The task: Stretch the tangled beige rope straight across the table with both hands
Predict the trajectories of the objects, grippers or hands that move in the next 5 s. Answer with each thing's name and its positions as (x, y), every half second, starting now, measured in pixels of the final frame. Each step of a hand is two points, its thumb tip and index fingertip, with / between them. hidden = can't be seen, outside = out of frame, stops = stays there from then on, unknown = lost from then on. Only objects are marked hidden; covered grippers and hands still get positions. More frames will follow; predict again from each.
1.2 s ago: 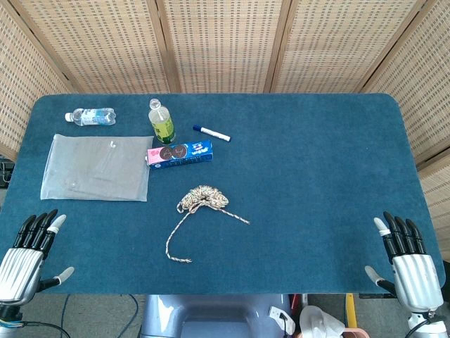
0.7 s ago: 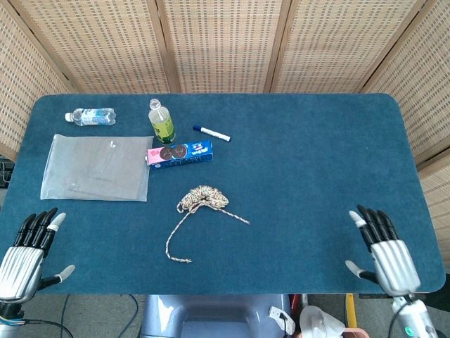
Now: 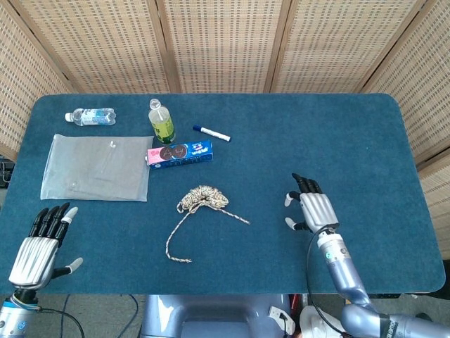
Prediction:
left robot hand: (82, 259)/(77, 208) (82, 258)/(78, 207) (82, 258)/(78, 207) (82, 258)/(78, 207) (87, 258)/(86, 208) (120, 252)/(138, 215) (153, 258)/(169, 239) (163, 259)/(175, 247) (167, 259)/(176, 252) (170, 257)/(176, 254) (172, 258)/(176, 255)
right robot hand: (286, 219)/(286, 204) (253, 222)/(253, 209) (245, 222)/(245, 213) (242, 223)/(242, 216) (241, 222)/(242, 218) stops

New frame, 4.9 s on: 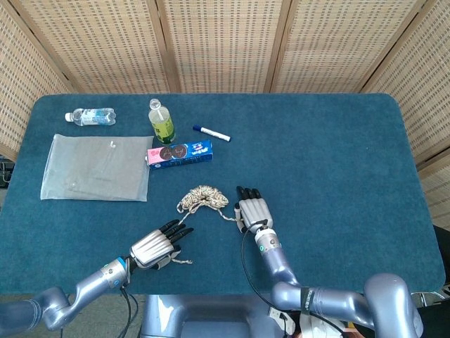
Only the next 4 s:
left robot hand: (172, 258)/(176, 255) (172, 258)/(176, 255) (164, 250)/(168, 246) (131, 226)/(135, 221) (97, 207)/(101, 202) (89, 206)/(91, 201) (85, 209)/(87, 187) (68, 224)/(61, 175) (52, 240)/(30, 188)
right robot hand: (238, 221)/(238, 218) (238, 221)/(238, 218) (242, 219)/(242, 215) (261, 211)/(260, 207) (286, 204)/(285, 200) (298, 204)/(297, 200) (301, 206)/(296, 187) (327, 217)/(320, 173) (358, 234)/(357, 189)

